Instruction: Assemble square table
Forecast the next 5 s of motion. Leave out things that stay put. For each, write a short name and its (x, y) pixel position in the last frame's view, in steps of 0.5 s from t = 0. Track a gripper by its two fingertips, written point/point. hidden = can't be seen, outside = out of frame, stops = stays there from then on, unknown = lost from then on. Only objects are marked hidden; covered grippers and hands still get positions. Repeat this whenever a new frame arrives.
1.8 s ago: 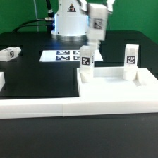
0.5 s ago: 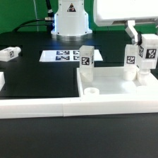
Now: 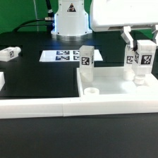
white table leg: (143, 61) (146, 67) (148, 68) (147, 70) (146, 72) (145, 74) stops
gripper: (136, 49)/(149, 48) (140, 55)/(153, 54) (141, 57)/(155, 56) (142, 57)/(155, 56) (140, 60)/(153, 60) (134, 62)/(157, 61) (131, 62)/outside (129, 62)/outside (130, 65)/outside (128, 71)/outside (136, 69)/(152, 69)

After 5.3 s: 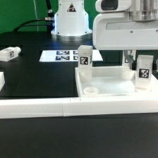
white table leg: (144, 74) (145, 75) (146, 76) (146, 76) (146, 76) (146, 76) (145, 76) (146, 76) stops
gripper: (137, 69)/(151, 69) (138, 69)/(148, 72) (141, 69)/(146, 72) (134, 68)/outside (130, 69)/outside (129, 70)/outside (137, 70)/(151, 71) (136, 69)/(145, 72) (142, 68)/(144, 72) (139, 67)/(156, 74) (134, 67)/outside

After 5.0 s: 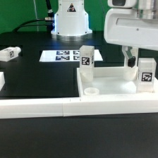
gripper: (134, 67)/outside (135, 67)/outside (141, 68)/(155, 70) (140, 68)/(151, 71) (150, 68)/(150, 71) (148, 66)/(153, 73) (142, 67)/outside (131, 70)/outside (131, 71)/(157, 72) (136, 71)/(150, 72) (138, 70)/(146, 73)

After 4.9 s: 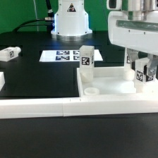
white table leg: (145, 77) (147, 78) (142, 78) stops
gripper: (137, 70)/(147, 73) (143, 69)/(144, 73) (140, 69)/(139, 73) (139, 65)/(137, 74) (118, 42)/(117, 46) (118, 42)/(118, 46) (111, 41)/(112, 45) (95, 38)/(96, 40) (83, 37)/(86, 38) (65, 32)/(70, 33) (42, 36)/(58, 36)

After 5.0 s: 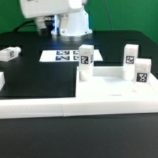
white table leg: (9, 54) (9, 54) (9, 54) (9, 54) (9, 54) (9, 54) (9, 54) (9, 54) (10, 44) (10, 36) (17, 39)
gripper: (42, 36)/(58, 36) (18, 40)/(37, 40) (6, 43)/(23, 43) outside/(13, 43) outside/(7, 47) outside/(14, 53) outside/(14, 55) (3, 53)/(10, 54) (3, 49)/(10, 50) (4, 38)/(11, 38) (11, 36)/(19, 36)

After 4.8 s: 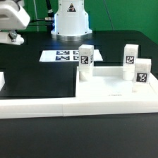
white table leg: (10, 39) (27, 39) (47, 42) (67, 46) (84, 53) (90, 63) (89, 68) (88, 70) (86, 73) stops
gripper: (4, 38)/(12, 38) (24, 34)/(34, 35) (32, 35)/(42, 36) (66, 36)/(78, 37) (72, 41)/(85, 41) (86, 56)/(100, 58) (83, 59)/(97, 61) (83, 62)/(96, 64) (82, 65)/(96, 68) (75, 64)/(104, 69) (71, 59)/(101, 63)

